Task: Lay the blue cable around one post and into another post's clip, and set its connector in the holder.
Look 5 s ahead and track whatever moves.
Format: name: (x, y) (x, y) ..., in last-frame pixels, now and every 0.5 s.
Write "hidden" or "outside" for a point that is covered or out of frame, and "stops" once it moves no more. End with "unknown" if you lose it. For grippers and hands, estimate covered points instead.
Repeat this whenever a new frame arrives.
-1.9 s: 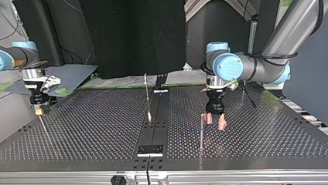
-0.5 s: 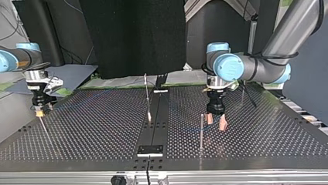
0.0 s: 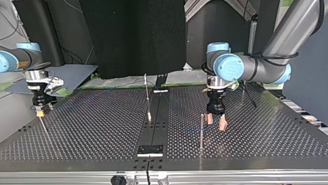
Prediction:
robot's left gripper: (215, 119) (212, 117) (220, 119) (223, 117) (220, 112) (209, 113) (211, 113) (214, 112) (210, 101) (215, 106) (213, 113)

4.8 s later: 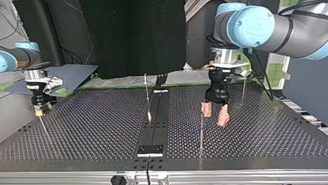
robot's left gripper: (214, 111) (212, 118) (209, 115) (207, 102) (209, 92) (210, 91) (210, 94) (211, 96) (211, 96) (208, 89) (193, 79)

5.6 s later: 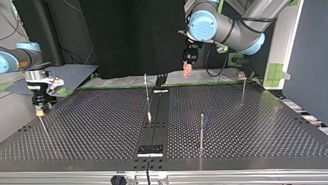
robot's left gripper: (187, 66) (188, 56) (191, 46) (194, 37) (195, 34) (192, 39) (193, 45) (197, 49) stops

